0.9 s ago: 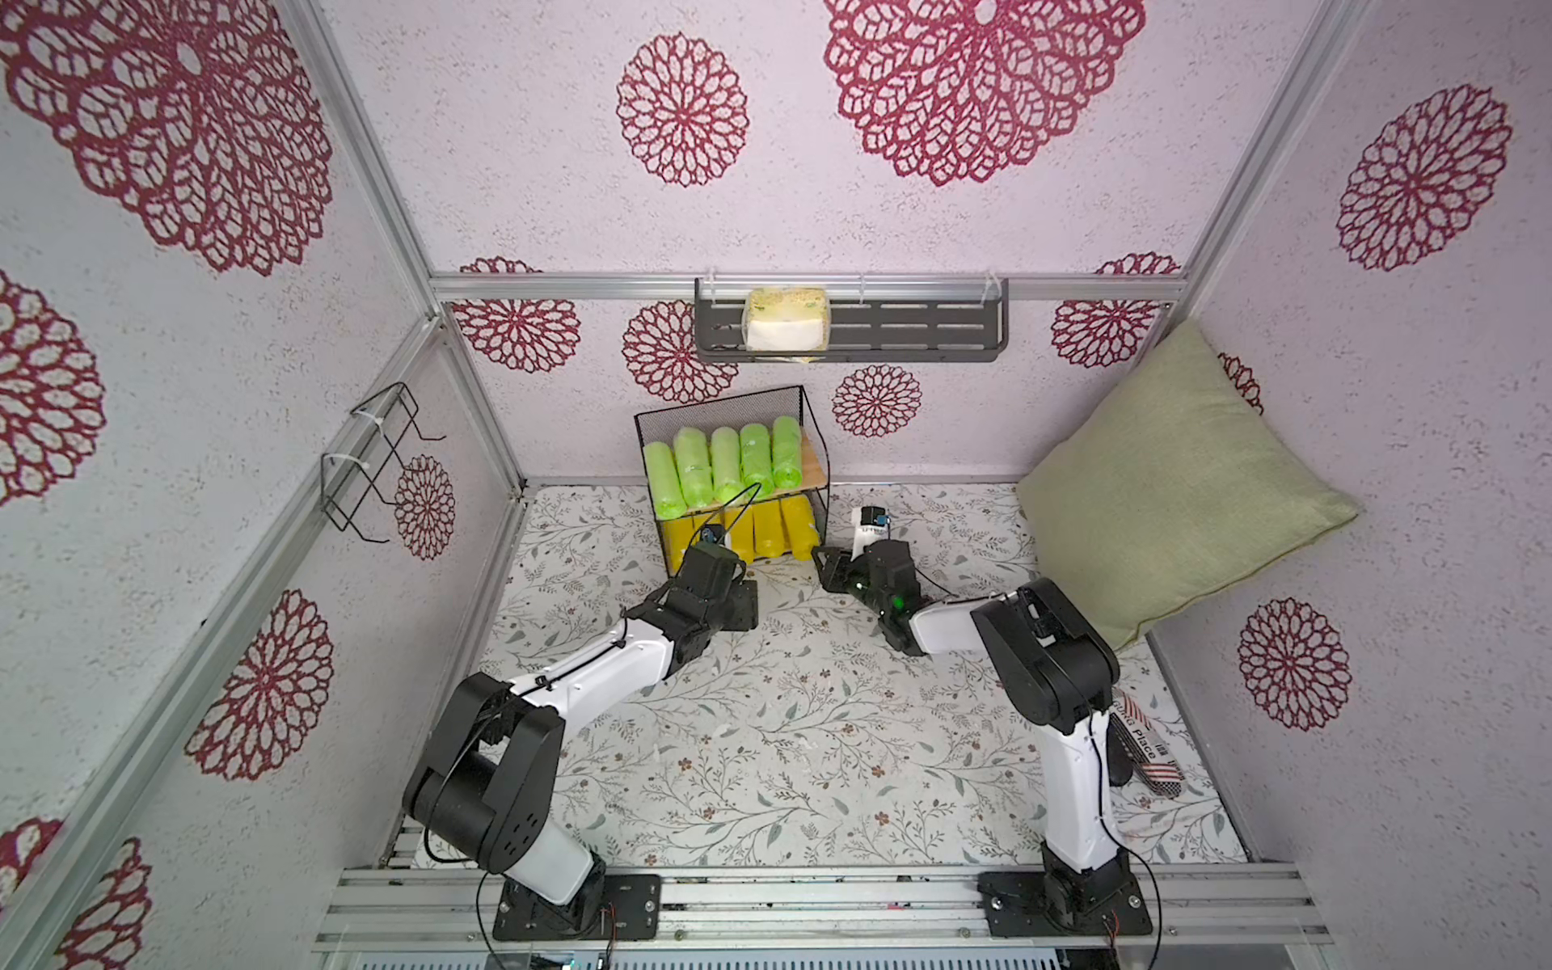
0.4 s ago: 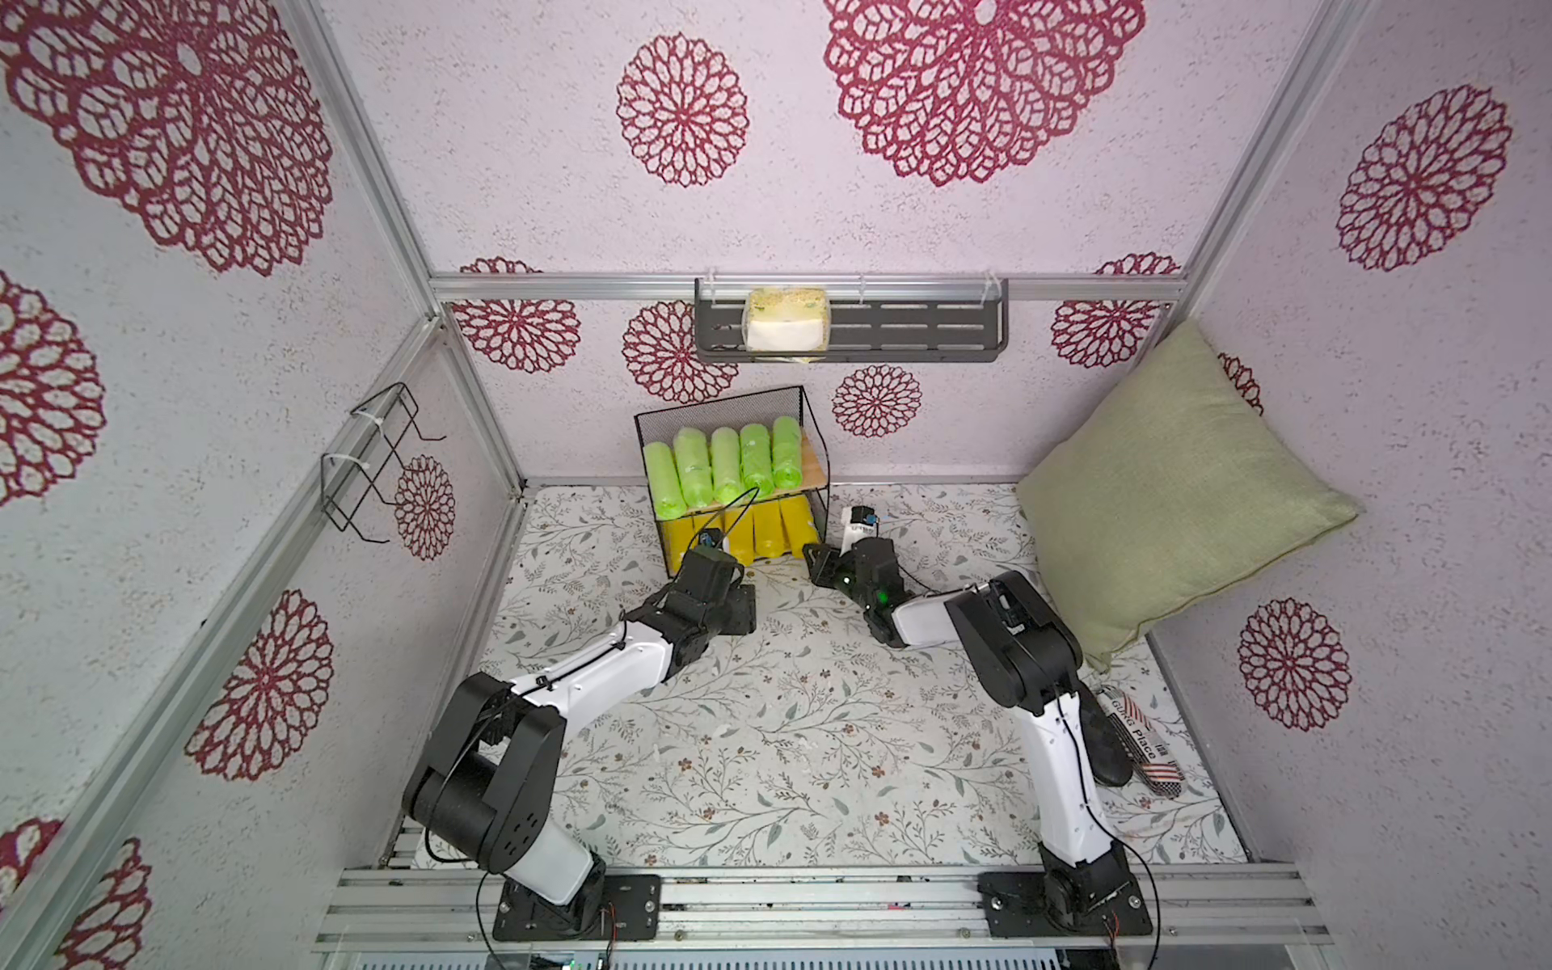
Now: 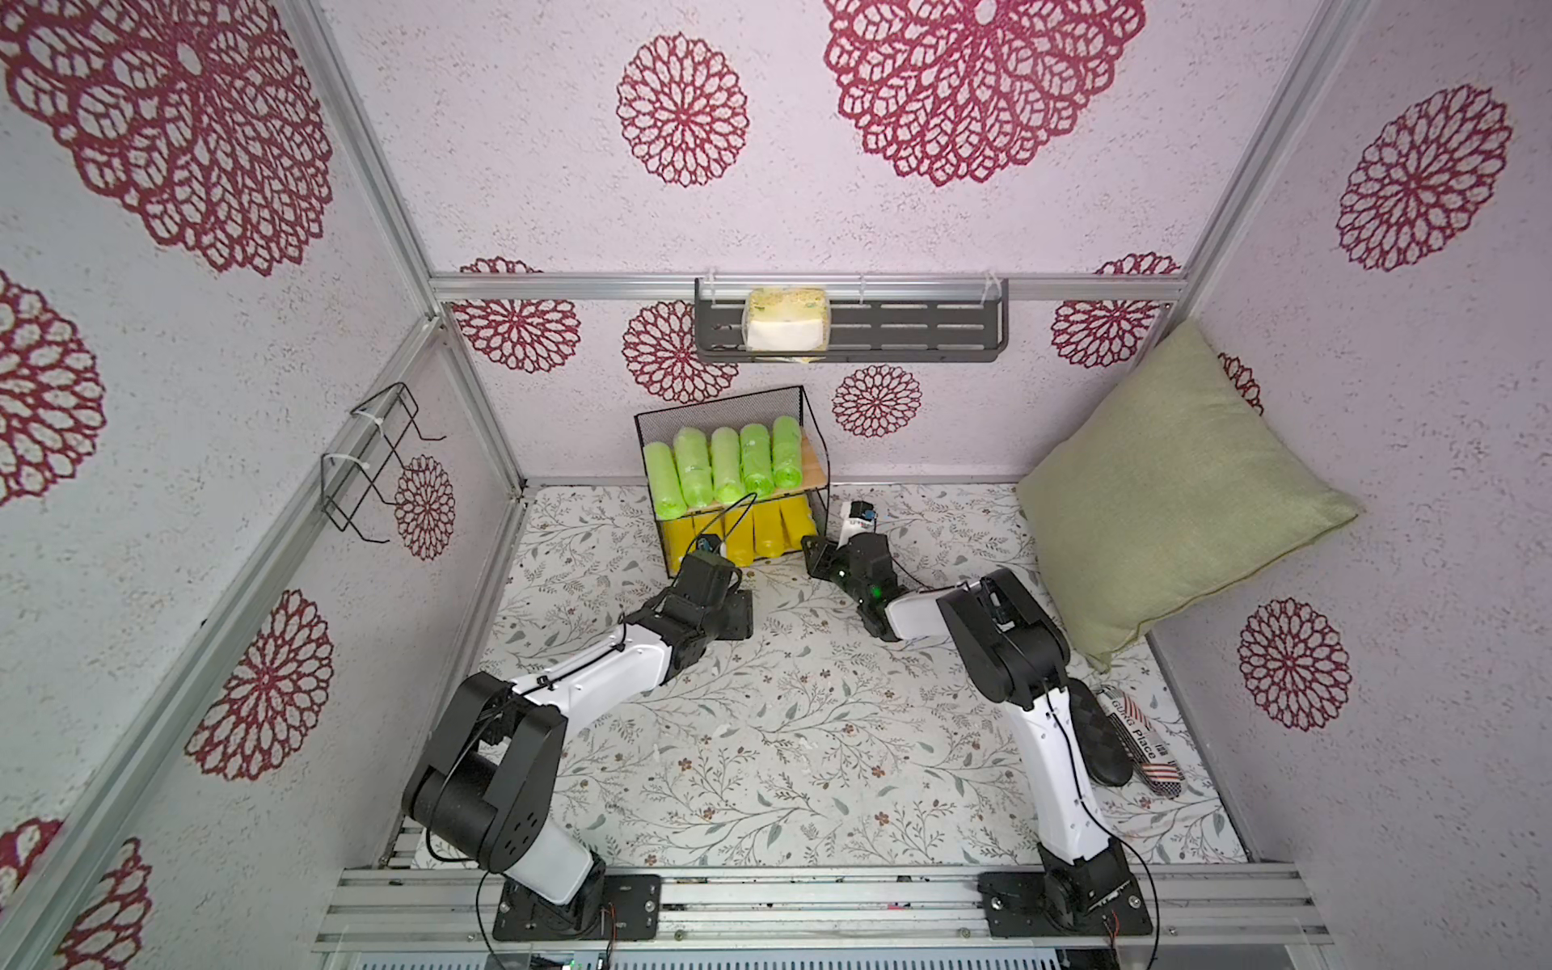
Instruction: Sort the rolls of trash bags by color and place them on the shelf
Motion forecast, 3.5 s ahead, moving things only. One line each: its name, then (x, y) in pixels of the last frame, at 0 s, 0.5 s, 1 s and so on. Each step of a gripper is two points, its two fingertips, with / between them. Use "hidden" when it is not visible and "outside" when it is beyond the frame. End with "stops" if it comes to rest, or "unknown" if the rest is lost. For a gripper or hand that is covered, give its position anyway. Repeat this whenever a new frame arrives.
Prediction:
robot's left gripper: (710, 605)/(748, 605) (687, 603)/(727, 600) (606, 578)/(662, 558) (555, 583)/(616, 566) (529, 576)/(591, 563) (539, 609)/(597, 596) stops
robot's right gripper: (805, 536)/(814, 539) (826, 549)/(849, 551) (938, 573)/(1000, 571) (1038, 631)/(1106, 653) (1021, 615)/(1086, 629) (1010, 608)/(1074, 617) (986, 606)/(1049, 608) (984, 609)/(1047, 609)

